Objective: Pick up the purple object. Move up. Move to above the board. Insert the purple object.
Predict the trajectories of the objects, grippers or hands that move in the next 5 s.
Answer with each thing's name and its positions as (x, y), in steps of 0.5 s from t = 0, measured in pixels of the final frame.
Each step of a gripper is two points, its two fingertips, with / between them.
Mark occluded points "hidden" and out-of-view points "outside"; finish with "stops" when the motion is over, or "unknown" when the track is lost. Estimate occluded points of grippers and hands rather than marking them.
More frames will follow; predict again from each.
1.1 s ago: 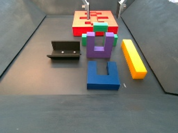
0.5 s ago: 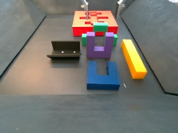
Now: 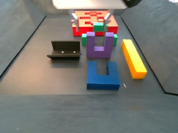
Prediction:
purple U-shaped block: (100, 45) (100, 45) (100, 45) (100, 45) (100, 45) (98, 44) (98, 44) (98, 44) (100, 37) hidden hidden
gripper: (77, 30)/(102, 30) (69, 26)/(91, 27) (74, 30)/(96, 30) (76, 35)/(98, 34) (77, 41)/(98, 40) (84, 40)/(93, 40) (84, 40)/(93, 40) (84, 39)/(93, 39) (84, 34)/(94, 34) (85, 3)/(97, 3) outside

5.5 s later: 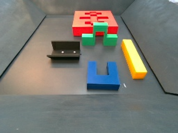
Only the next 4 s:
purple U-shaped block: hidden hidden hidden (95, 0) (92, 4) (92, 6) (94, 8) (94, 10) (94, 11)
gripper: outside outside outside outside outside (82, 0)/(88, 0) (84, 1)/(91, 1) (85, 7)/(91, 7) (85, 8)/(91, 8)

